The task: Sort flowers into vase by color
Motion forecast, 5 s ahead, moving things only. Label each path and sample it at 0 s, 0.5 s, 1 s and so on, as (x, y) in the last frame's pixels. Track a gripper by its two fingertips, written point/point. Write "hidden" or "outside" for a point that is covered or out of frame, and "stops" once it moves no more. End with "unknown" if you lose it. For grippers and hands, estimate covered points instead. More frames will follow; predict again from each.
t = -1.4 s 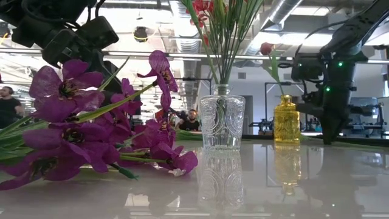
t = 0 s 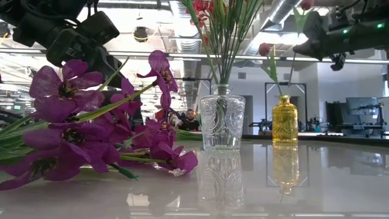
tall pink tulip: (298, 38) (293, 41) (287, 45) (288, 51) (293, 59) (297, 66) stops
small purple flower bunch: (166, 133) (166, 133) (166, 133) (166, 133) (166, 133) (166, 133) (166, 133) (166, 133) (166, 133) (163, 124) (150, 82)
robot's left gripper: (132, 89)/(128, 88) (132, 89)/(128, 88) (131, 90)/(127, 89) (129, 92)/(125, 91) (128, 92)/(124, 90) (131, 90)/(127, 89) (153, 62)/(151, 61) (191, 87)/(192, 87) (198, 127)/(198, 128) (175, 141)/(174, 142) (153, 104)/(153, 104)
robot's right gripper: (294, 50)/(294, 50) (288, 55)/(288, 55) (285, 63)/(285, 63) (281, 63)/(282, 64) (278, 67)/(282, 69) (288, 80)/(294, 83) (292, 68)/(295, 78) (290, 59)/(292, 70) (285, 89)/(286, 96) (286, 101)/(288, 106) (290, 99)/(292, 106)

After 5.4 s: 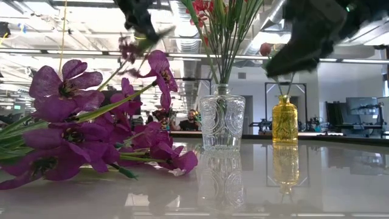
small purple flower bunch: (140, 48) (157, 44) (174, 41) (187, 38) (187, 38) (185, 41) (182, 22) hidden (277, 1) (279, 10) (281, 18)
robot's left gripper: (157, 43)/(157, 43) (157, 23)/(157, 23) (184, 42)/(184, 41) (195, 37)/(195, 37) (191, 41)/(191, 41) (190, 43)/(190, 43) (184, 38)/(186, 34) (167, 28)/(169, 24) (151, 37)/(152, 33) (144, 45)/(144, 41) (150, 63)/(151, 60)
robot's right gripper: (266, 70)/(267, 77) (260, 19)/(259, 8) outside (224, 17)/(222, 7) (208, 35)/(205, 26) (208, 39)/(206, 34) (207, 37)/(207, 36) outside outside (274, 24)/(274, 25) (285, 47)/(285, 47)

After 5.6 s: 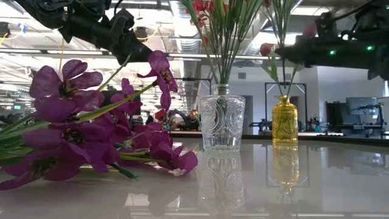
yellow glass vase: (284, 121) (281, 120) (281, 120) (281, 120) (281, 120) (280, 120) (277, 120) stops
tall pink tulip: (297, 66) (294, 65) (294, 64) (294, 65) (292, 65) (289, 64) (285, 63) (284, 62) stops
short pink tulip: (272, 74) (271, 72) (271, 72) (271, 72) (270, 73) (267, 73) stops
small purple flower bunch: (279, 24) (270, 32) (269, 35) (271, 43) (274, 57) (270, 58) (268, 58) (268, 56) (272, 51) stops
robot's left gripper: (154, 59)/(155, 55) (153, 61)/(154, 57) (153, 61)/(154, 57) (153, 61)/(154, 57) (153, 61)/(154, 57) (153, 60)/(154, 56) (153, 61)/(154, 56) (151, 66)/(151, 62) (146, 75)/(146, 71) (132, 86)/(131, 81) (110, 78)/(103, 67)
robot's right gripper: (276, 52)/(276, 52) (266, 65)/(267, 65) (265, 69)/(267, 69) (263, 73)/(266, 73) (261, 75)/(269, 75) (249, 79)/(258, 77) (257, 83)/(264, 81) (270, 86)/(274, 83) (279, 75)/(279, 76) (293, 75)/(292, 79) (323, 60)/(317, 72)

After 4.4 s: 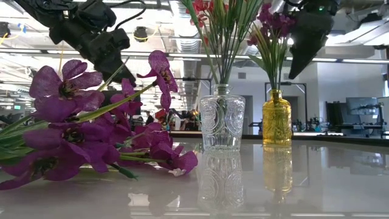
large purple flower bunch: (88, 129) (88, 129) (88, 129) (88, 129) (88, 129) (88, 129) (80, 123) (68, 114) hidden hidden hidden
robot's left gripper: (136, 85)/(136, 80) (123, 75)/(117, 65) (49, 67)/(26, 49) outside outside outside outside outside outside outside outside
robot's right gripper: (291, 76)/(290, 79) (314, 65)/(310, 75) (356, 47)/(340, 60) (388, 42)/(360, 55) outside/(380, 44) outside/(387, 34) outside/(388, 30) outside outside outside outside

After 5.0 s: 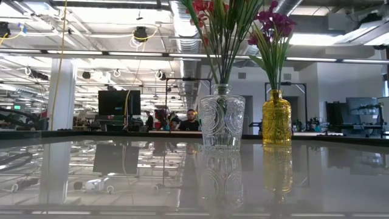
yellow glass vase: (277, 119) (277, 119) (277, 119) (277, 119) (277, 119) (277, 119) (277, 119) (279, 119) (282, 119) (286, 119) (290, 119)
tall pink tulip: (282, 61) (282, 61) (282, 61) (282, 61) (282, 61) (282, 61) (282, 61) (284, 62) (287, 62) (289, 62) (293, 62)
short pink tulip: (266, 71) (266, 71) (266, 71) (266, 71) (266, 71) (266, 71) (266, 71) (267, 71) (270, 72) (272, 72) (276, 72)
small purple flower bunch: (272, 49) (272, 49) (272, 49) (272, 49) (272, 49) (272, 49) (272, 51) (274, 51) (276, 51) (279, 50) (280, 50)
large purple flower bunch: hidden hidden hidden (309, 6) (300, 11) (288, 16) (284, 20) (285, 25) (288, 32) (292, 39) (293, 42)
robot's left gripper: outside outside outside outside (150, 43)/(131, 39) (157, 47)/(147, 39) (154, 48)/(143, 39) (154, 48)/(143, 38) (154, 48)/(143, 37) (152, 47)/(140, 35) (152, 47)/(140, 35)
robot's right gripper: outside outside outside outside (297, 41)/(297, 41) (280, 38)/(280, 38) (279, 51)/(279, 51) (280, 63)/(281, 63) (283, 78)/(284, 78) (282, 85)/(283, 86) (284, 86)/(288, 88)

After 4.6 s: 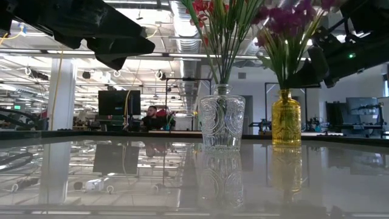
yellow glass vase: (286, 119) (290, 119) (295, 120) stops
tall pink tulip: (290, 62) (293, 62) (297, 62) stops
short pink tulip: (273, 72) (276, 72) (279, 73) stops
robot's left gripper: (152, 47)/(140, 35) (153, 48)/(142, 36) (164, 58)/(157, 48) (168, 68)/(162, 62) (152, 65)/(147, 62) (135, 68)/(130, 66) (125, 72)/(122, 71) (110, 71)/(108, 68) (103, 70)/(99, 65) stops
robot's right gripper: (282, 84)/(284, 85) (289, 87)/(291, 89) (299, 73)/(299, 75) (334, 61)/(325, 72) (377, 47)/(355, 68) (326, 82)/(313, 95) (298, 107)/(296, 112) (289, 96)/(289, 97) (289, 104)/(289, 104) (296, 111)/(295, 112) (300, 101)/(299, 102)

